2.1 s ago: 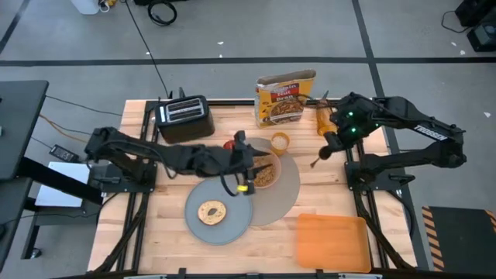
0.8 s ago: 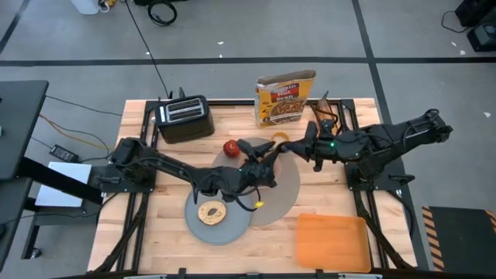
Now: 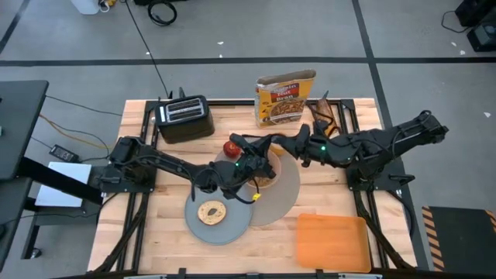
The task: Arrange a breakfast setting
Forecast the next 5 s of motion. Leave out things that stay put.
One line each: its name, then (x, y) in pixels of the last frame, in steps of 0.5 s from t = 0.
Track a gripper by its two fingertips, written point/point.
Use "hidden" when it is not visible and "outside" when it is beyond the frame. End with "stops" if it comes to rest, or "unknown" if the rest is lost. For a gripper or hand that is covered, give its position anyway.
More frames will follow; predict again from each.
metal spoon: (264, 138) (257, 128) (277, 137) (280, 139) (283, 140) (287, 147) (292, 163) (297, 178) (295, 180) (290, 181) (288, 181)
robot's left gripper: (271, 135)/(271, 136) (259, 124)/(260, 124) (277, 126)/(277, 126) (285, 129)/(285, 130) (285, 130)/(285, 130) (283, 130)/(287, 135) (261, 139)/(267, 147) (255, 154)/(261, 164) stops
robot's right gripper: (277, 139)/(277, 140) (304, 109)/(306, 106) (292, 150)/(294, 143) (287, 172)/(288, 168) (285, 172)/(285, 171) (286, 173)/(287, 173) (301, 191)/(301, 191) (298, 204)/(298, 204) (298, 201)/(299, 201) (289, 203)/(290, 203) (288, 202)/(289, 203)

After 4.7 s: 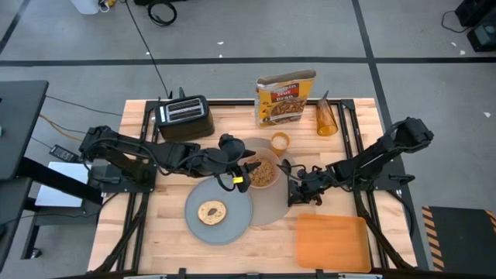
robot's left gripper: (256, 153)/(261, 163) (256, 153)/(261, 163) (256, 153)/(261, 163) (254, 154)/(259, 163) (253, 157)/(258, 167) (252, 163)/(257, 173) stops
robot's right gripper: (287, 202)/(288, 203) (288, 202)/(290, 203) (287, 202)/(290, 203) (303, 177)/(307, 175) (322, 136)/(328, 139) (326, 124)/(329, 129) (328, 117)/(329, 121) (327, 115)/(327, 116) (339, 124)/(339, 124) (339, 124)/(339, 123) (338, 121)/(338, 120)

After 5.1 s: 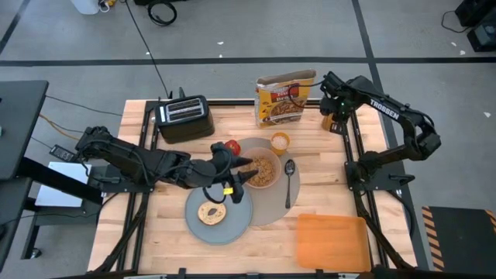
robot's left gripper: (253, 161)/(258, 171) (253, 161)/(258, 172) (254, 155)/(259, 165) (256, 142)/(261, 152) (252, 147)/(257, 158) (239, 154)/(244, 164) (220, 161)/(223, 172) (222, 161)/(225, 172) (222, 158)/(226, 169) (222, 159)/(226, 170) (221, 170)/(223, 181)
robot's right gripper: (337, 121)/(338, 119) (339, 120)/(342, 114) (325, 124)/(326, 122) (305, 139)/(305, 139) (310, 156)/(310, 156) (313, 145)/(313, 144) (307, 160)/(307, 159) (313, 160)/(313, 159) (318, 157)/(318, 156) (313, 154)/(313, 153) (305, 160)/(305, 159)

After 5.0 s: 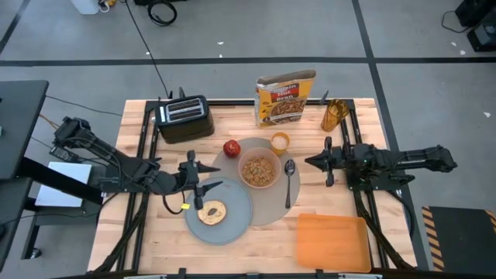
robot's left gripper: (221, 170)/(223, 181) (219, 169)/(221, 181) (210, 170)/(210, 181) (191, 160)/(191, 170) (192, 167)/(191, 177) stops

